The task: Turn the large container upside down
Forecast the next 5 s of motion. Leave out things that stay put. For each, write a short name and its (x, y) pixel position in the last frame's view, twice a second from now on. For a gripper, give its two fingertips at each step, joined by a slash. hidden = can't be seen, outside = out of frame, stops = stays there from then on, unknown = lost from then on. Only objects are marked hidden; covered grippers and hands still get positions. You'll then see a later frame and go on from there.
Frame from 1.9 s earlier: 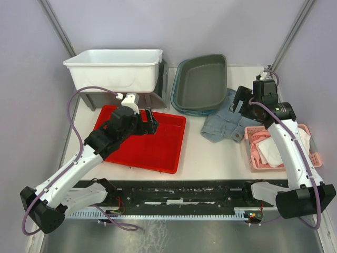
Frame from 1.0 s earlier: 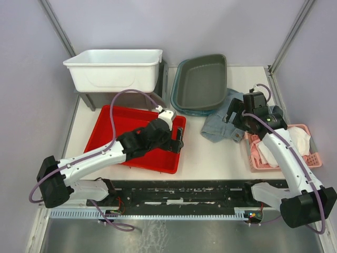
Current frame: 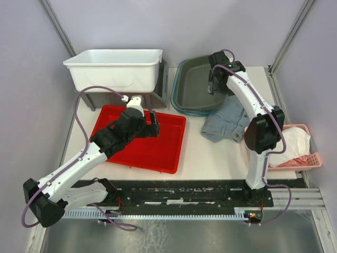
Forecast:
dark grey-green tub: (201, 83) (200, 88) (199, 92) (196, 97) (195, 101) (194, 106) (193, 108) (195, 110) (196, 112) (196, 113) (209, 100)
robot's left gripper: (141, 127)/(159, 127) (145, 130)/(163, 130) (151, 126)/(168, 126) (157, 109)/(174, 108) (152, 108)/(170, 106) (163, 114)/(168, 113) (166, 113)/(166, 113) (167, 111)/(168, 111) (169, 111)/(170, 111) (169, 112)/(169, 112) (160, 104)/(178, 106)
robot's right gripper: (215, 94)/(229, 95) (221, 97)/(221, 97) (236, 87)/(236, 87) (228, 111)/(228, 111) (222, 119)/(222, 119) (224, 120)/(224, 120) (224, 105)/(241, 109) (189, 86)/(205, 92) (169, 85)/(182, 90) (170, 94)/(170, 94) (197, 81)/(197, 81)

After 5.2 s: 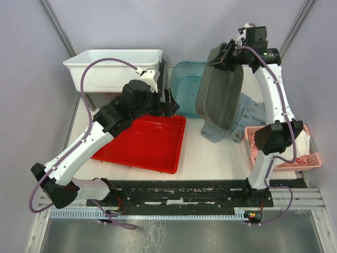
dark grey-green tub: (220, 87) (231, 50) (249, 52) (250, 59) (250, 69) (249, 80) (247, 90) stops
robot's left gripper: (161, 105)/(179, 107) (163, 105)/(181, 107) (165, 107)/(183, 108) (169, 108)/(186, 108) (170, 107)/(187, 108) (170, 110)/(187, 111) (167, 112)/(183, 113) (166, 114)/(182, 115) (165, 114)/(182, 115) (149, 111)/(166, 109) (135, 144)/(151, 138)
robot's right gripper: (209, 65)/(209, 65) (235, 29)/(235, 29) (257, 32)/(257, 32) (257, 41)/(257, 41) (256, 66)/(255, 74) (252, 78)/(254, 91) (245, 99)/(251, 112) (223, 99)/(232, 109) (225, 118)/(237, 128) (188, 83)/(204, 87) (171, 107)/(186, 104)

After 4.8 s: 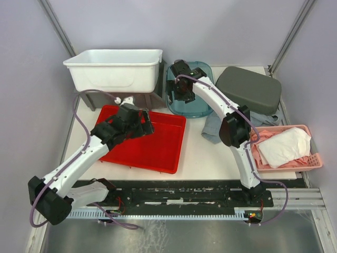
translucent teal tub: (191, 90) (191, 90) (193, 89) (189, 86) (179, 77) (177, 75) (185, 87) (191, 90) (189, 92) (188, 91) (187, 89)
robot's left gripper: (136, 132)/(153, 128) (124, 150)/(138, 140) (108, 157)/(117, 143) (100, 151)/(109, 136) (106, 134)/(116, 121) (108, 131)/(119, 119) (108, 130)/(120, 117) (109, 129)/(121, 117) (110, 126)/(122, 114) stops
robot's right gripper: (171, 103)/(186, 102) (169, 110)/(183, 106) (172, 111)/(178, 109) (173, 96)/(174, 96) (171, 68)/(172, 69) (188, 67)/(188, 68) (203, 90)/(202, 99) (210, 96)/(222, 107) (204, 116)/(220, 121) (192, 122)/(194, 122) (190, 110)/(191, 111)

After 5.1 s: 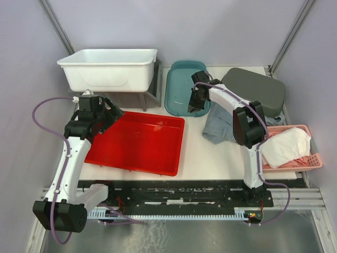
red tray: (136, 142) (136, 142) (136, 142) (138, 142) (148, 142) (151, 142) (151, 142) (151, 142) (151, 142) (147, 146) (141, 153)
robot's left gripper: (110, 124)/(123, 113) (110, 124)/(123, 114) (108, 129)/(122, 119) (108, 133)/(122, 123) (109, 133)/(123, 123) (111, 126)/(126, 117) (103, 128)/(120, 118) (104, 129)/(121, 118) (107, 130)/(123, 118) (109, 111)/(125, 98) (102, 73)/(116, 60)
robot's right gripper: (190, 111)/(191, 111) (191, 110)/(196, 111) (192, 107)/(209, 109) (180, 138)/(197, 137) (188, 145)/(206, 145) (181, 135)/(198, 129) (162, 162)/(172, 146) (166, 181)/(171, 163) (163, 179)/(165, 166) (162, 168)/(163, 165) (153, 154)/(154, 154)

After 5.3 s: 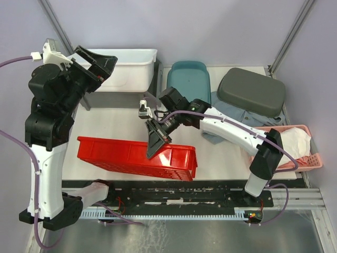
red tray: (138, 158) (142, 140) (142, 142) (139, 149) (138, 150) (138, 150) (138, 150) (137, 150) (136, 149) (147, 146) (164, 144)
robot's left gripper: (102, 71)/(115, 57) (106, 74)/(120, 61) (105, 76)/(119, 63) (106, 83)/(121, 69) (107, 92)/(122, 79) (107, 94)/(123, 82) (107, 95)/(122, 82) (107, 95)/(122, 82) (107, 95)/(122, 82) (109, 98)/(124, 86) (111, 128)/(127, 118)
robot's right gripper: (148, 156)/(149, 156) (155, 130)/(156, 131) (163, 122)/(172, 125) (180, 127)/(196, 127) (186, 137)/(200, 143) (186, 142)/(196, 139) (188, 144)/(194, 136) (184, 144)/(187, 137) (183, 136)/(183, 136) (193, 133)/(193, 133) (215, 130)/(215, 130)

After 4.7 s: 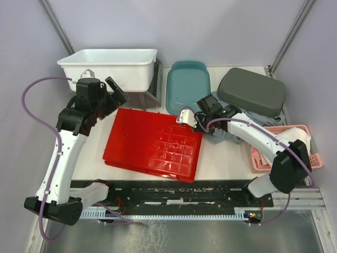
red tray: (154, 145) (172, 143) (178, 142) (195, 146) stops
large white tub: (109, 70) (109, 70) (109, 70) (109, 70) (109, 70) (109, 70) (109, 70) (109, 70) (109, 68) (118, 73) (118, 85)
grey bin: (118, 87) (118, 87) (118, 87) (118, 87) (118, 87) (118, 87) (118, 87) (118, 88) (119, 91) (118, 95) (118, 95)
robot's left gripper: (112, 108)/(127, 96) (111, 137)/(126, 127) (125, 149)/(139, 140) (143, 154)/(158, 149) (130, 125)/(147, 120) (105, 95)/(122, 84) (94, 70)/(109, 55) (101, 71)/(110, 60) (103, 61)/(103, 61) (102, 56)/(102, 56) (100, 57)/(100, 57)
robot's right gripper: (202, 131)/(202, 131) (222, 131)/(222, 131) (227, 126)/(227, 126) (239, 118)/(241, 110) (225, 95)/(239, 78) (191, 90)/(207, 86) (190, 99)/(206, 97) (193, 103)/(209, 101) (193, 104)/(209, 101) (184, 102)/(197, 95) (165, 105)/(172, 84)

